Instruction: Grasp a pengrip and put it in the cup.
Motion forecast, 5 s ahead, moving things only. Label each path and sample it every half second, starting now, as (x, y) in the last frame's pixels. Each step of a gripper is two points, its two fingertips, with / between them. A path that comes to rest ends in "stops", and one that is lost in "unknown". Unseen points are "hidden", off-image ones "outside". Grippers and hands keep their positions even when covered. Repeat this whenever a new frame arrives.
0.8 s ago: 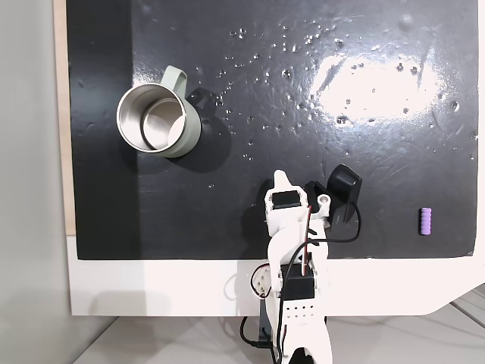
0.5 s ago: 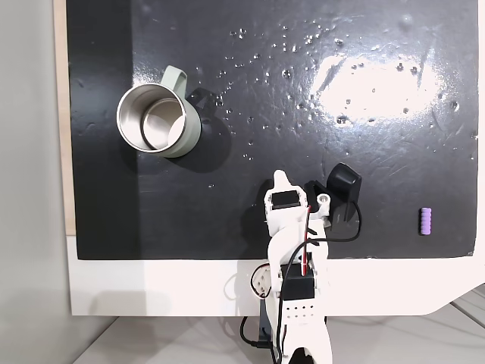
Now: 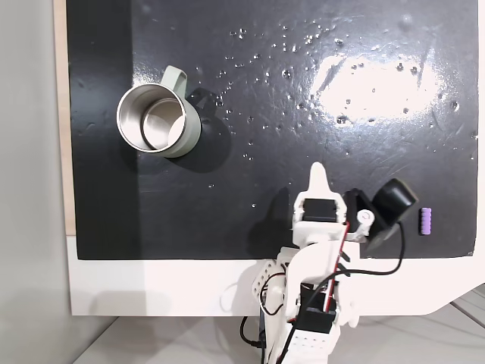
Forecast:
purple ribbed pen grip: (426, 221) hidden hidden hidden hidden (426, 221) (431, 221) (425, 221) (418, 202) (377, 168) (282, 120)
gripper: (325, 163)/(325, 163) (408, 159)/(408, 159) (421, 186)/(421, 186) (430, 216)/(437, 216) (422, 231)/(454, 232) (412, 233)/(440, 232) (422, 230)/(439, 229) (422, 230)/(423, 230) (424, 219)/(425, 219) (383, 170)/(384, 169) (301, 105)/(302, 104)

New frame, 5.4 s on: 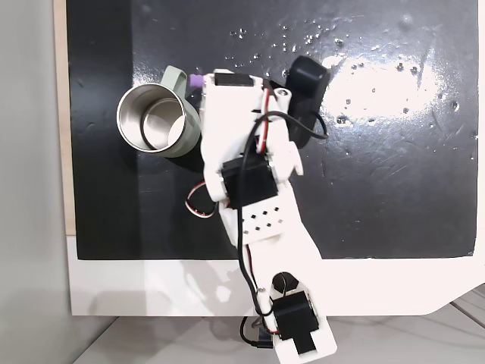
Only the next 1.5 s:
gripper: (218, 80)/(218, 79) (152, 105)/(152, 104) (144, 111)/(138, 95) (144, 109)/(135, 86)

